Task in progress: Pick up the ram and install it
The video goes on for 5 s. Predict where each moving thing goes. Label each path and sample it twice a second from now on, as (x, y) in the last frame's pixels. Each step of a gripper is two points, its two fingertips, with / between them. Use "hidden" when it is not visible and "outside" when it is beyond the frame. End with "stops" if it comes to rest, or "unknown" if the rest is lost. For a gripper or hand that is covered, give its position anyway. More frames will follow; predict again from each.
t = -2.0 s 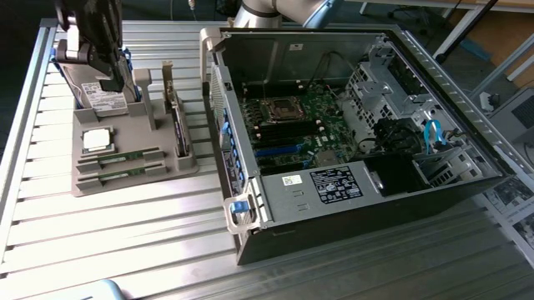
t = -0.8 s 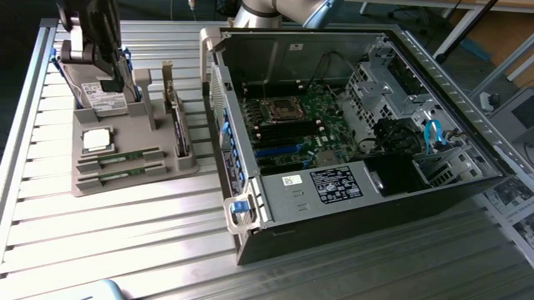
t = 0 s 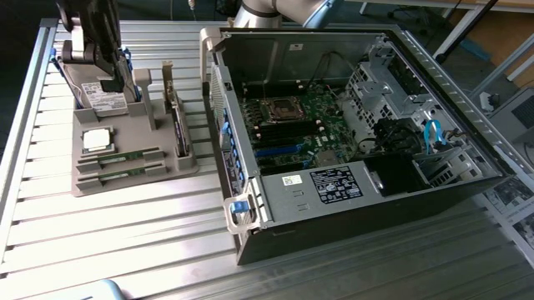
gripper: (116, 87)/(116, 87) (118, 82)/(115, 93) (118, 80)/(115, 94) (118, 81)/(115, 95) (118, 82)/(115, 96) (118, 83)/(115, 97) (119, 85)/(116, 99) (119, 86)/(116, 100) stops

